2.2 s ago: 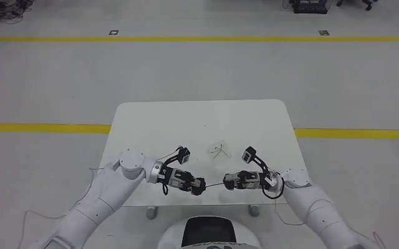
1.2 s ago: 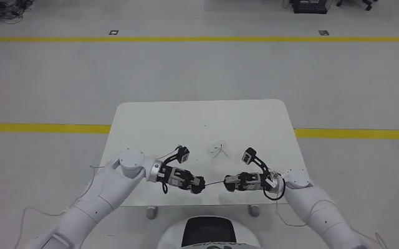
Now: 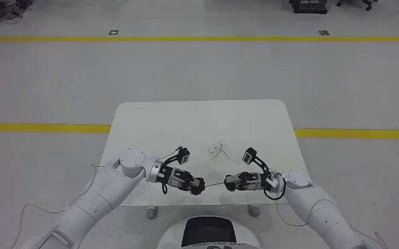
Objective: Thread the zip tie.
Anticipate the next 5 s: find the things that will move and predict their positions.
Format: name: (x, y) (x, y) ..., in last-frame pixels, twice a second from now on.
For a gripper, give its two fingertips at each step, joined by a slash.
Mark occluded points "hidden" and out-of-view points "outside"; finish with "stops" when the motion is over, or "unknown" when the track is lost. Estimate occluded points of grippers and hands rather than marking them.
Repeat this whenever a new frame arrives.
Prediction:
black zip tie: (214, 184) (215, 185) (215, 184) (216, 182) (218, 175) (217, 171) stops
robot's left gripper: (204, 187)/(204, 187) (204, 187)/(205, 187) (204, 187)/(206, 184) (196, 192)/(205, 176) (208, 187)/(215, 168) (211, 182)/(217, 163) (213, 177)/(219, 160) (214, 182)/(219, 162) stops
robot's right gripper: (225, 179)/(224, 182) (224, 181)/(224, 181) (225, 179)/(225, 180) (226, 177)/(226, 178) (228, 172)/(228, 172) (227, 167)/(226, 168) stops

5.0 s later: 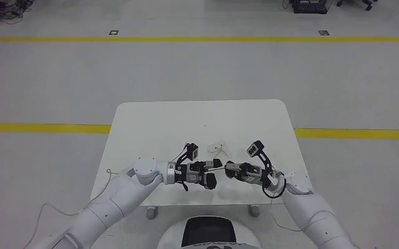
robot's left gripper: (215, 183)/(219, 162) (215, 182)/(219, 161) (215, 183)/(220, 162) (216, 182)/(220, 163) (219, 178)/(222, 167) (220, 176)/(222, 169) (221, 174)/(222, 170) stops

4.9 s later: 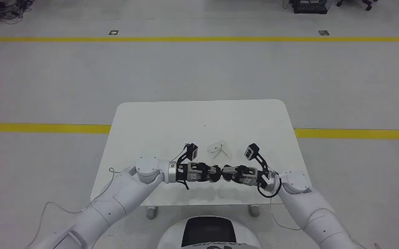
black zip tie: (211, 172) (208, 169) (204, 166) (200, 161) (196, 157) stops
robot's left gripper: (221, 172)/(221, 172) (221, 165)/(221, 165) (215, 162)/(215, 162) (212, 161)/(213, 161) (207, 156)/(207, 156) (205, 153)/(205, 152) stops
robot's right gripper: (221, 170)/(221, 170) (233, 157)/(224, 175) (235, 156)/(225, 176) (235, 156)/(225, 176) (235, 156)/(225, 176) (237, 150)/(230, 168) (231, 146)/(238, 163) (228, 136)/(244, 154) (217, 138)/(237, 153) (213, 139)/(236, 149) (205, 137)/(231, 145)

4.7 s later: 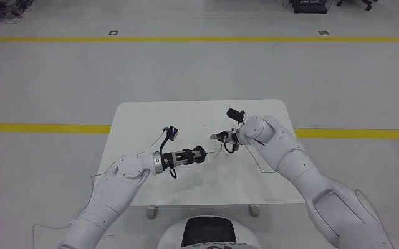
black zip tie: (195, 155) (195, 155) (195, 155) (182, 154) (176, 153) stops
robot's left gripper: (205, 153)/(205, 152) (205, 153)/(205, 152) (205, 152)/(205, 152) (186, 150)/(187, 150) stops
robot's right gripper: (209, 136)/(234, 146) (205, 136)/(230, 145) (204, 136)/(230, 145) (205, 136)/(230, 145) (205, 139)/(231, 146) (202, 140)/(230, 146) (200, 138)/(227, 145) (198, 143)/(225, 148) (201, 145)/(228, 150) (203, 145)/(231, 150) (203, 147)/(231, 152)

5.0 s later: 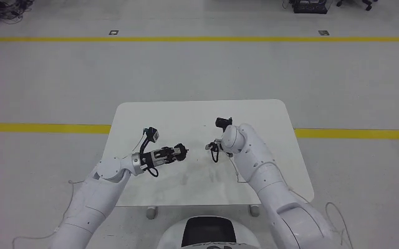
robot's right gripper: (203, 147)/(231, 152) (210, 149)/(223, 152) (212, 152)/(222, 154) (214, 152)/(223, 154) (215, 154)/(222, 155) (217, 154)/(223, 156) (217, 154)/(223, 155) (216, 153)/(223, 155) (217, 155)/(223, 156) (218, 154)/(223, 155) (221, 155)/(221, 156)

